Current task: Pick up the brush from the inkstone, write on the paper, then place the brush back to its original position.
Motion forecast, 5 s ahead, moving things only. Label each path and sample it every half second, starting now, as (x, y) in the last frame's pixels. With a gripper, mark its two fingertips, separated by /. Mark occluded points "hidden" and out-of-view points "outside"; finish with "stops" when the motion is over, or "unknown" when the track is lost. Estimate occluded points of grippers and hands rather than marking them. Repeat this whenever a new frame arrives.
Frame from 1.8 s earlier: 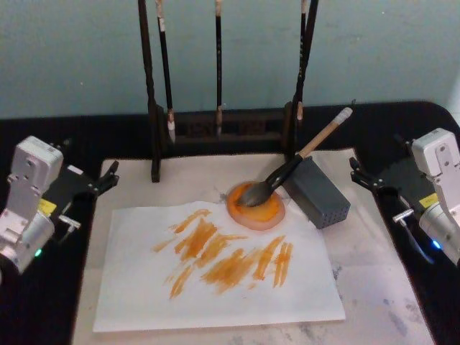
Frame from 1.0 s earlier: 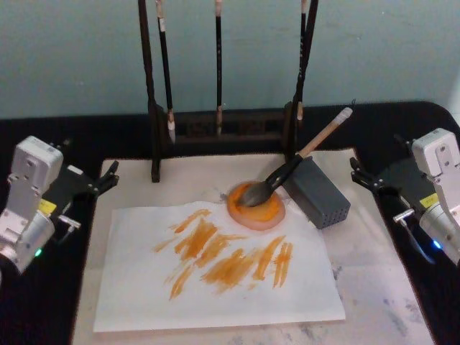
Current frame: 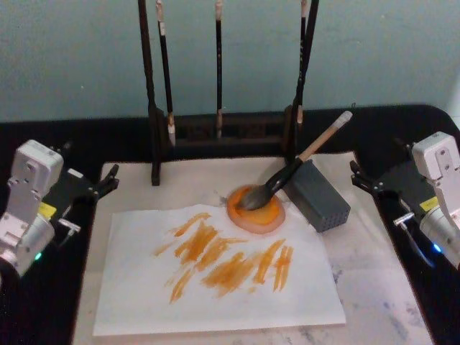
robot's right gripper: (352, 160)/(394, 136) (352, 160)/(394, 136) (353, 160)/(394, 136) (347, 155)/(386, 143) (339, 149)/(369, 158) (331, 132)/(354, 151) (319, 124)/(341, 144) (313, 124)/(334, 143) (313, 123)/(334, 142) (317, 127)/(330, 138) (323, 132)/(326, 136)

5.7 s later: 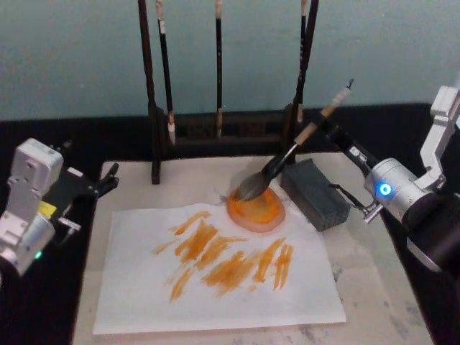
large wooden-handled calligraphy brush: (288, 152) (273, 149) (259, 159) (244, 159) (230, 161) (226, 166) (229, 173) (232, 180) (240, 188) (247, 192) (253, 181)
robot's right gripper: (319, 113)/(323, 116) (294, 106)/(300, 106) (270, 122)/(277, 119) (249, 127)/(256, 122) (230, 130)/(237, 125) (224, 136)/(231, 130) (225, 145)/(232, 139) (230, 151)/(236, 144) (237, 163)/(244, 156) (244, 167)/(250, 159) (251, 170)/(258, 162)

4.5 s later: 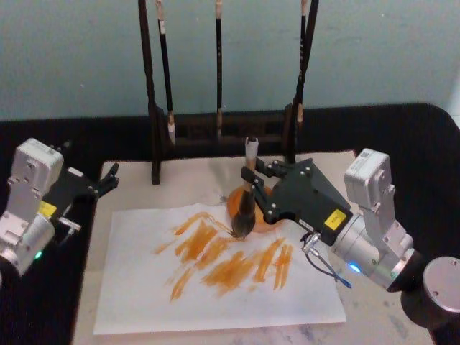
large wooden-handled calligraphy brush: (247, 192) (253, 181) (260, 169) (268, 162) (277, 158) (286, 153) (289, 155) (289, 159) (290, 162) (291, 166) (292, 168)
robot's right gripper: (244, 167)/(250, 159) (251, 170)/(258, 162) (260, 150)/(267, 144) (285, 113)/(293, 109) (310, 107)/(315, 108) (317, 114)/(321, 116) (317, 121)/(321, 124) (320, 126)/(324, 129) (320, 130)/(324, 133) (322, 133)/(326, 137) (324, 136)/(328, 140)

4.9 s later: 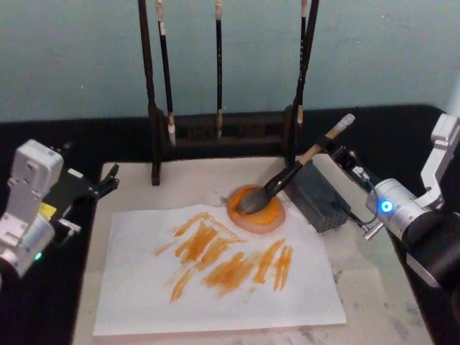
robot's right gripper: (324, 136)/(327, 139) (326, 135)/(329, 139) (323, 132)/(330, 141) (318, 127)/(334, 145) (319, 126)/(338, 147) (344, 140)/(363, 160) (334, 138)/(374, 137) (316, 156)/(360, 143) stops

